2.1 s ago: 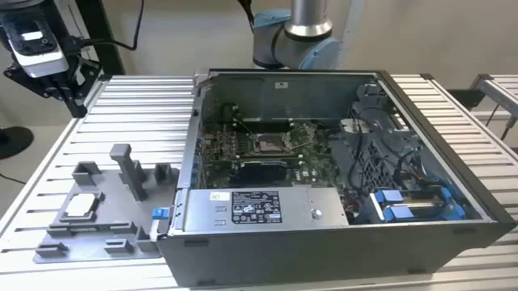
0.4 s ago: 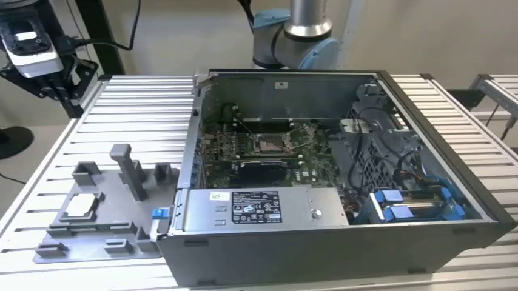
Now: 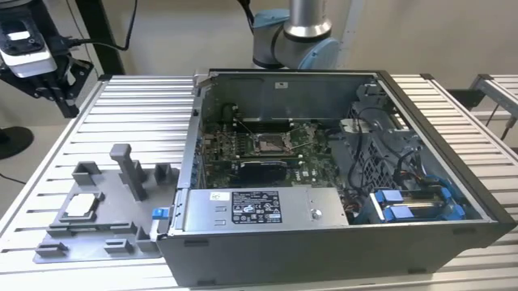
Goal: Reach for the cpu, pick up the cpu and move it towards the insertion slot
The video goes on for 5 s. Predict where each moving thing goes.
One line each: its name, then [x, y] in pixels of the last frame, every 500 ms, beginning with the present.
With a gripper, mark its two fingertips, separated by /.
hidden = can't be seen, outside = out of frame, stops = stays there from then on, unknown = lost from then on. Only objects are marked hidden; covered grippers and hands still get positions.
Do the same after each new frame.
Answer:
black robot gripper: [70, 116]/[76, 115] [61, 117]/[67, 115] [50, 118]/[56, 115] [49, 120]/[55, 118] [50, 123]/[56, 121] [50, 127]/[57, 125] [50, 133]/[57, 130] [50, 135]/[57, 133] [48, 135]/[58, 133] [40, 134]/[64, 133] [37, 133]/[65, 133]

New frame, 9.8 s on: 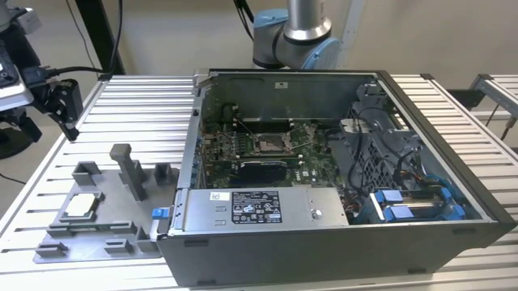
black robot gripper: [38, 140]/[71, 140] [39, 141]/[72, 141] [39, 142]/[72, 142] [39, 142]/[73, 142] [40, 144]/[74, 143] [42, 146]/[75, 145] [43, 148]/[76, 147] [44, 150]/[77, 149] [45, 151]/[78, 151] stops

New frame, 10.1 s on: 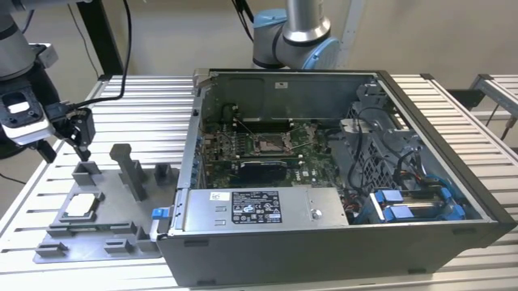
black robot gripper: [53, 162]/[84, 161] [53, 162]/[84, 161] [53, 163]/[85, 162] [54, 166]/[86, 166] [55, 169]/[87, 168] [56, 172]/[87, 171] [57, 176]/[88, 174] [57, 179]/[88, 177] [57, 182]/[88, 180] [57, 185]/[88, 184] [57, 189]/[88, 187]

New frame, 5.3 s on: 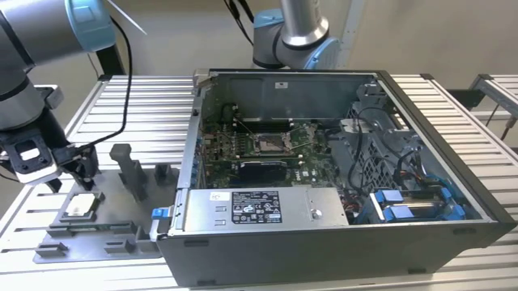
black robot gripper: [57, 191]/[88, 189] [59, 195]/[89, 193] [60, 199]/[90, 198] [62, 202]/[91, 201] [63, 205]/[93, 204] stops

